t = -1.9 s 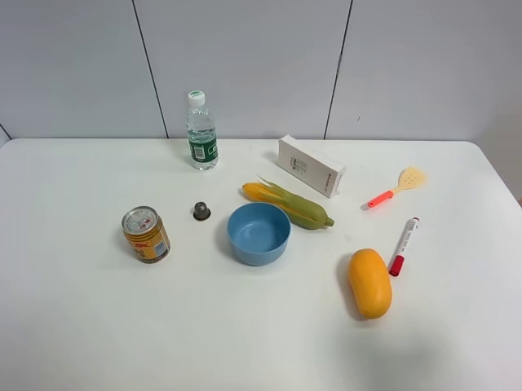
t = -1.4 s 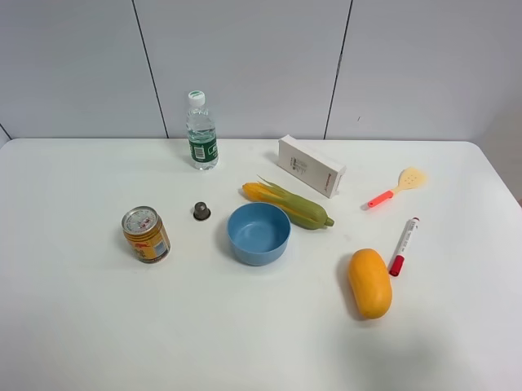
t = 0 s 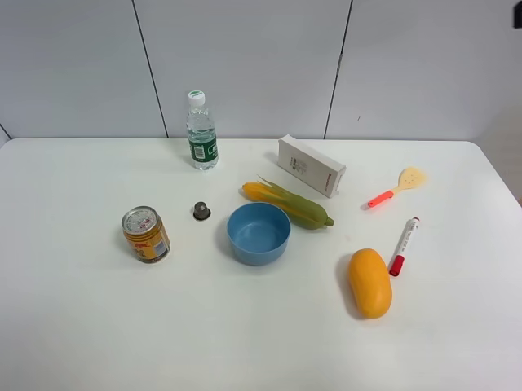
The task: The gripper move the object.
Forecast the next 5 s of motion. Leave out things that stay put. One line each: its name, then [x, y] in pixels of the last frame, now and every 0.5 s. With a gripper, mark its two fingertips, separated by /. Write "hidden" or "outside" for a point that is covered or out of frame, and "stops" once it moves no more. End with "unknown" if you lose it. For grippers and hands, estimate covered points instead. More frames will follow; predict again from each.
white cardboard box: [312, 166] [312, 166] [312, 166] [312, 166] [312, 166] [313, 166] [309, 155] [258, 164] [207, 173] [181, 198] [173, 234]
black robot gripper: outside [376, 61]/[397, 52] [325, 137]/[343, 128] [310, 168]/[327, 159] [300, 173]/[318, 165] [301, 171]/[318, 166] [296, 158]/[312, 158] [260, 176]/[272, 171] [223, 193]/[231, 184] [203, 220]/[207, 208] [192, 254]/[194, 241]

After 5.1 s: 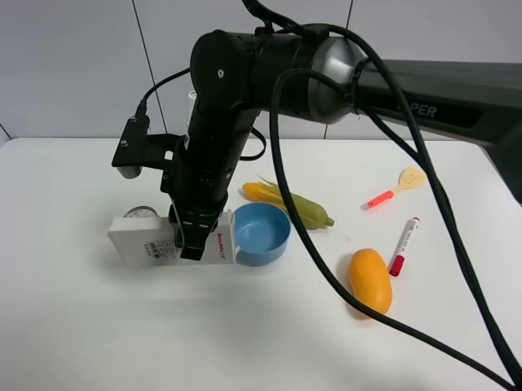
white cardboard box: [172, 239] [174, 257] [168, 279] [162, 283] stops
black robot gripper: [191, 259]/[192, 246] [201, 274]/[190, 260] [203, 293]/[184, 278] [198, 301]/[177, 284] [191, 304]/[171, 286] [178, 304]/[162, 287] [158, 275]/[139, 264] [149, 178]/[115, 168] [175, 119]/[143, 103] [198, 89]/[168, 72] outside

